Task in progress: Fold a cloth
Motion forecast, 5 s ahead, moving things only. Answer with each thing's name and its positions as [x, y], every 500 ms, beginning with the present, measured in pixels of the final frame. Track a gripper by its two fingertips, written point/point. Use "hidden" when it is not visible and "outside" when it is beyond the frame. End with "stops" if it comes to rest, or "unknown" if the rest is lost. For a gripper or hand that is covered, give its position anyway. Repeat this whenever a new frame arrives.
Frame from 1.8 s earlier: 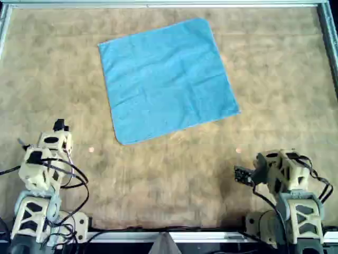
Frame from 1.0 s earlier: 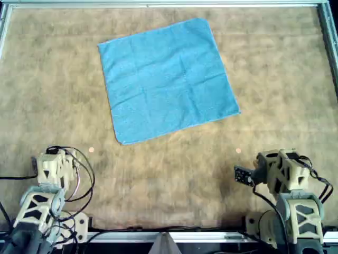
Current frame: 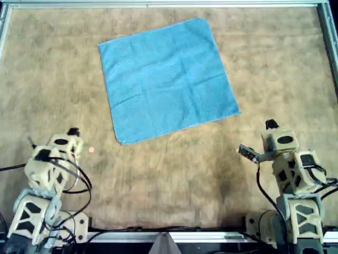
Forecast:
left gripper: [73, 129]/[78, 129] [104, 141]/[108, 143] [107, 142]/[112, 145] [109, 143]/[115, 147] [112, 144]/[119, 148] [114, 141]/[122, 146] [116, 138]/[124, 144] [117, 135]/[126, 143] [118, 135]/[126, 142] [122, 134]/[126, 138] [123, 132]/[125, 134]
right gripper: [268, 121]/[272, 120] [261, 119]/[265, 118] [256, 119]/[260, 117] [251, 120]/[256, 116] [246, 120]/[251, 114] [241, 118]/[246, 111] [237, 116]/[242, 108] [234, 112]/[240, 104] [233, 112]/[239, 105] [230, 111]/[233, 107] [230, 110]/[232, 108]

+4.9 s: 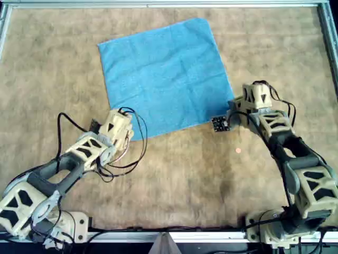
blue cloth: [165, 81] [165, 80] [167, 86] [168, 94] [167, 94] [166, 87] [165, 79] [166, 72] stops
left gripper: [123, 134]/[125, 137] [123, 124]/[126, 126] [120, 129]/[123, 131] [116, 138]/[119, 140] [108, 131]/[111, 133] [104, 108]/[107, 110] [109, 80]/[112, 81] [108, 62]/[111, 63] [111, 59]/[114, 60] [105, 57]/[113, 59] [105, 57]/[114, 60]
right gripper: [230, 110]/[232, 108] [229, 110]/[231, 108] [228, 119]/[230, 117] [227, 132]/[229, 130] [225, 129]/[227, 127] [221, 108]/[224, 106] [217, 77]/[219, 75] [220, 58]/[222, 56] [221, 58]/[223, 56] [222, 57]/[229, 50] [224, 57]/[232, 47]

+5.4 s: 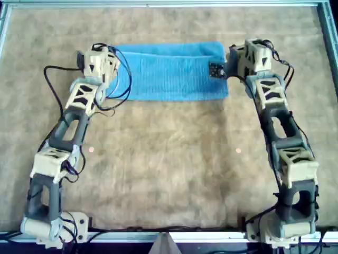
left gripper: [106, 58]/[116, 61] [101, 54]/[111, 57] [105, 65]/[115, 68] [107, 53]/[118, 55] [104, 65]/[114, 67] [103, 66]/[113, 69] [104, 70]/[114, 73] [104, 73]/[114, 77] [100, 82]/[109, 85] [64, 95]/[71, 96] [62, 108]/[68, 109]
right gripper: [225, 58]/[233, 47] [230, 56]/[238, 43] [232, 58]/[240, 46] [231, 60]/[238, 48] [232, 60]/[240, 48] [232, 60]/[240, 48] [232, 60]/[240, 48] [232, 65]/[240, 53] [234, 75]/[240, 65] [253, 104]/[259, 96] [258, 122]/[263, 115]

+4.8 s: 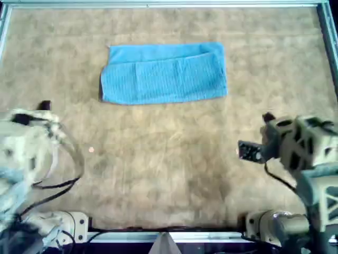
left gripper: [44, 102]/[50, 102] [83, 116]/[88, 116] [85, 123]/[89, 124] [98, 106]/[103, 107] [106, 97]/[112, 99] [106, 99]/[114, 102] [106, 97]/[114, 100] [106, 96]/[112, 99] [107, 95]/[111, 97] [108, 90]/[111, 92] [108, 95]/[111, 97]
right gripper: [263, 119]/[269, 113] [252, 126]/[256, 118] [248, 133]/[252, 125] [234, 115]/[238, 107] [224, 101]/[228, 93] [220, 95]/[224, 87] [219, 93]/[223, 85] [220, 92]/[222, 85] [221, 90]/[223, 87] [221, 89]/[223, 87] [226, 94]/[228, 92]

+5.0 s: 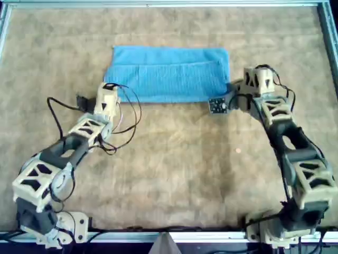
blue cloth: [167, 75] [167, 86] [167, 99] [167, 111] [167, 112] stops
left gripper: [108, 95]/[111, 97] [106, 104]/[109, 106] [105, 120]/[108, 121] [105, 132]/[108, 134] [100, 131]/[108, 134] [92, 132]/[99, 135] [66, 117]/[74, 123] [69, 119]/[77, 126] [71, 122]/[78, 129] stops
right gripper: [226, 94]/[228, 92] [223, 107]/[225, 105] [226, 118]/[228, 116] [228, 131]/[230, 129] [227, 126]/[231, 121] [234, 137]/[239, 131] [238, 144]/[242, 136] [238, 143]/[241, 134] [230, 145]/[231, 136] [225, 141]/[227, 133] [219, 133]/[221, 129]

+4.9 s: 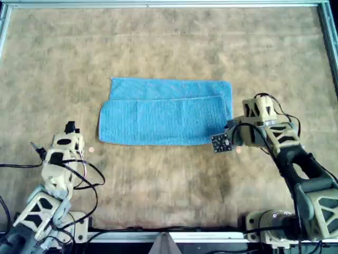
blue cloth: [167, 113] [159, 112] [151, 111] [143, 110] [140, 110] [137, 111] [134, 112] stops
left gripper: [71, 122]/[78, 129] [71, 122]/[78, 129] [71, 122]/[78, 129] [71, 122]/[78, 129] [71, 122]/[78, 129] [71, 122]/[78, 129] [71, 122]/[78, 129] [71, 122]/[78, 129] [71, 122]/[78, 129] [62, 120]/[68, 124] [51, 117]/[56, 118]
right gripper: [224, 134]/[226, 130] [198, 127]/[200, 124] [173, 120]/[175, 117] [147, 114]/[149, 111] [138, 117]/[140, 113] [129, 120]/[131, 114] [119, 123]/[122, 116] [168, 114]/[171, 106] [217, 105]/[219, 96] [236, 112]/[239, 105] [248, 123]/[252, 119]

